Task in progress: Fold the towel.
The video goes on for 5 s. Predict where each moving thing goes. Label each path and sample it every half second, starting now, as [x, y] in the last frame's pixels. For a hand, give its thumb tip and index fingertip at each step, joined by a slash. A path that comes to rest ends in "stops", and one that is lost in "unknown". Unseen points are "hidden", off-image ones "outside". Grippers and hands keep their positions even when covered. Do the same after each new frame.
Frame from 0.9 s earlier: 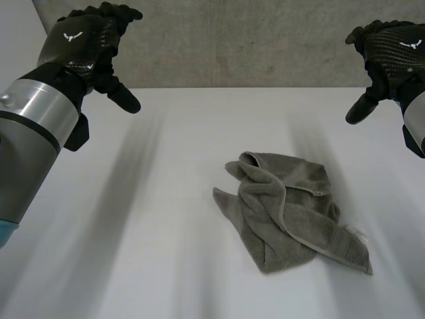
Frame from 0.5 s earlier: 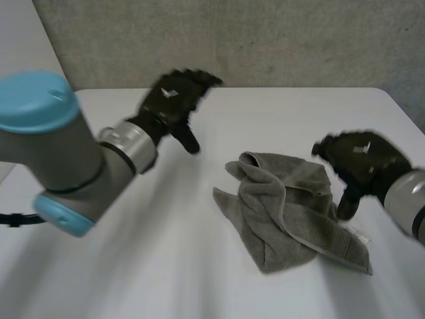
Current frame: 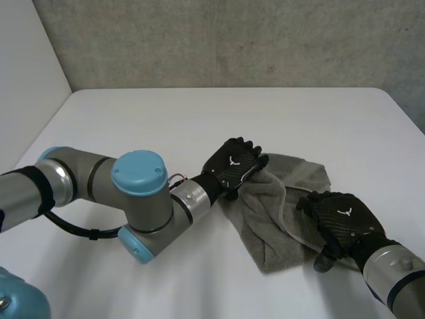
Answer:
gray towel: [288, 212] [288, 212] [256, 148] [239, 135] [244, 180] [250, 188] stops
left hand: [233, 197]/[266, 159] [238, 197]/[270, 164] [209, 136]/[230, 91] [194, 159]/[214, 109] [194, 216]/[221, 168] [185, 175]/[213, 131] [179, 182]/[210, 153] [178, 181]/[209, 157] [174, 182]/[205, 163] [150, 188]/[178, 164] [133, 192]/[153, 163]
right hand: [319, 267]/[299, 206] [327, 251]/[306, 213] [330, 153]/[311, 123] [330, 141]/[312, 118] [332, 217]/[310, 194] [339, 232]/[312, 196] [338, 239]/[310, 193] [337, 242]/[309, 195] [336, 243]/[308, 198] [332, 249]/[306, 202] [339, 227]/[307, 189]

